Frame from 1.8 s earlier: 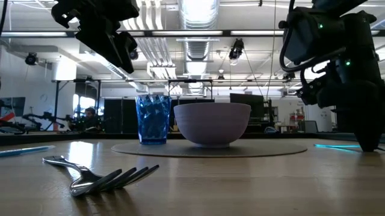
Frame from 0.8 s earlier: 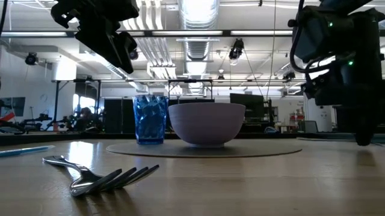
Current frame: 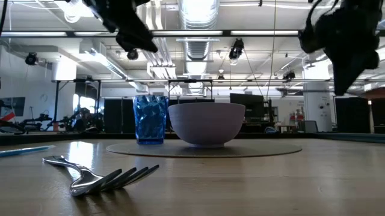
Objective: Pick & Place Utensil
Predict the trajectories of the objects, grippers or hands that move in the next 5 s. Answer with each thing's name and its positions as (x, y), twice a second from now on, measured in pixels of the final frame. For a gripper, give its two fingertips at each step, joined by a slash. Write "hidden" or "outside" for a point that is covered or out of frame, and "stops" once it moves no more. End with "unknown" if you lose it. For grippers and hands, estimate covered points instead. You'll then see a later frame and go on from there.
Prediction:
iridescent metal spoon: (340, 92) (277, 42) (243, 31) (232, 37) (220, 39) (216, 42) (216, 42) (214, 44) (210, 48) (205, 55) (207, 53)
robot's left gripper: (156, 47)/(152, 37) (177, 20)/(177, 6) (182, 10)/outside (182, 10)/outside (192, 23)/(195, 13) (206, 21)/(210, 11) (206, 21)/(207, 19) (206, 20)/(206, 20) (206, 26)/(206, 26) (205, 33)/(205, 33) (207, 26)/(207, 26)
robot's right gripper: (338, 94)/(338, 94) (268, 42)/(268, 42) (237, 25)/(238, 25) (226, 31)/(227, 31) (216, 37)/(216, 37) (211, 39)/(212, 39) (211, 39)/(211, 39) (210, 39)/(211, 39) (211, 33)/(216, 33) (221, 7)/(225, 10) outside/(219, 1)

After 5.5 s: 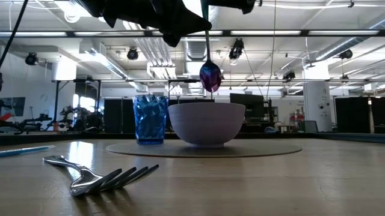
iridescent metal spoon: (208, 50) (208, 50) (208, 50) (218, 45) (229, 40) (240, 34) (247, 50) (246, 72) (240, 86) (231, 99) (225, 110)
robot's left gripper: (207, 25)/(207, 25) (207, 26)/(207, 26) (207, 26)/(207, 26) (207, 28)/(207, 23) (198, 26)/(199, 18) (177, 13)/(177, 5) (163, 19)/(160, 10) (159, 25)/(157, 16) (156, 29)/(153, 20) stops
robot's right gripper: outside/(206, 2) (200, 2)/(201, 4) (201, 3)/(201, 3) (202, 7)/(202, 7) outside outside (257, 9)/(257, 9) (262, 40)/(262, 40) (240, 56)/(240, 56) (234, 73)/(234, 73) (234, 82)/(234, 82)

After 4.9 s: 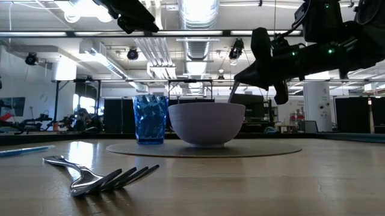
iridescent metal spoon: (225, 109) (223, 113) (222, 116) stops
robot's left gripper: (156, 29)/(153, 21) (156, 29)/(153, 21) (156, 29)/(153, 21) (156, 29)/(153, 21) (156, 29)/(153, 21) (156, 29)/(153, 21) (150, 37)/(148, 28) (123, 46)/(123, 37) (94, 59)/(102, 48) (89, 73)/(99, 65) (66, 90)/(77, 86)
robot's right gripper: (234, 80)/(234, 80) (233, 85)/(233, 85) (235, 89)/(235, 90) (236, 93)/(237, 94) (234, 91)/(239, 95) (232, 85)/(239, 91) (237, 74)/(246, 80) (248, 54)/(256, 61) (253, 43)/(261, 50) (258, 46)/(267, 51) (260, 42)/(269, 47)

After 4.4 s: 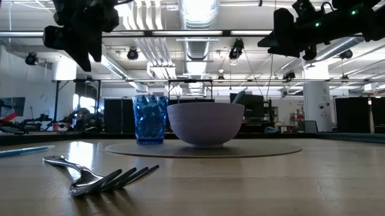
blue wrapped straw: (18, 152) (18, 152) (18, 152) (18, 152) (18, 152) (14, 152) (15, 151) (18, 146) (26, 130) (42, 110) (60, 96)
robot's left gripper: (90, 68)/(100, 59) (73, 86)/(84, 82) (40, 106)/(54, 105) (20, 138)/(36, 138) (8, 149)/(24, 152) outside/(6, 165) outside outside (39, 124)/(39, 124) (79, 96)/(79, 96) (108, 73)/(108, 73)
robot's right gripper: (258, 46)/(267, 51) (260, 42)/(268, 48) (260, 41)/(269, 47) (260, 41)/(269, 47) (260, 40)/(269, 46) (260, 40)/(269, 46) (260, 40)/(269, 46) (260, 41)/(269, 46) (259, 41)/(268, 47) (256, 41)/(263, 48) (254, 37)/(259, 45)

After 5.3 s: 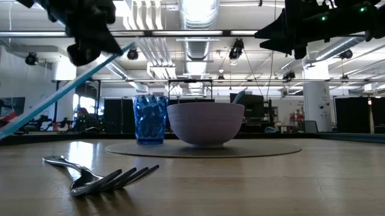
blue wrapped straw: (67, 89) (122, 52) (138, 47) (142, 38) (146, 47) (148, 60) (146, 71) (144, 83) (139, 94) stops
robot's left gripper: (121, 51)/(121, 51) (140, 16)/(140, 16) (147, 9)/(147, 9) outside (150, 12)/(150, 12) (152, 22)/(152, 22) (149, 37)/(149, 37) (143, 51)/(143, 51) (136, 62)/(136, 62) stops

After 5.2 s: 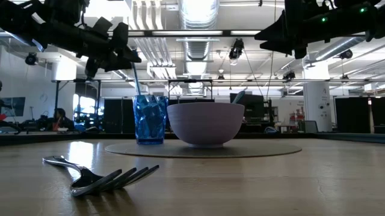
blue wrapped straw: (140, 96) (140, 97) (143, 99) (147, 101) stops
robot's left gripper: (133, 64)/(139, 59) (135, 58)/(143, 54) (135, 51)/(142, 48) (133, 39)/(140, 36) (133, 27)/(139, 23) (138, 7)/outside (142, 5)/outside (135, 11)/(118, 0) (142, 25)/(118, 10) (136, 49)/(107, 33) (115, 100)/(80, 91)
robot's right gripper: (254, 38)/(259, 46) (254, 38)/(259, 46) (254, 38)/(259, 46) (254, 38)/(259, 46) (254, 38)/(259, 46) (254, 36)/(258, 46) (254, 39)/(257, 52) (264, 5)/(260, 26) outside/(258, 14) outside/(258, 15) (261, 1)/(258, 22)

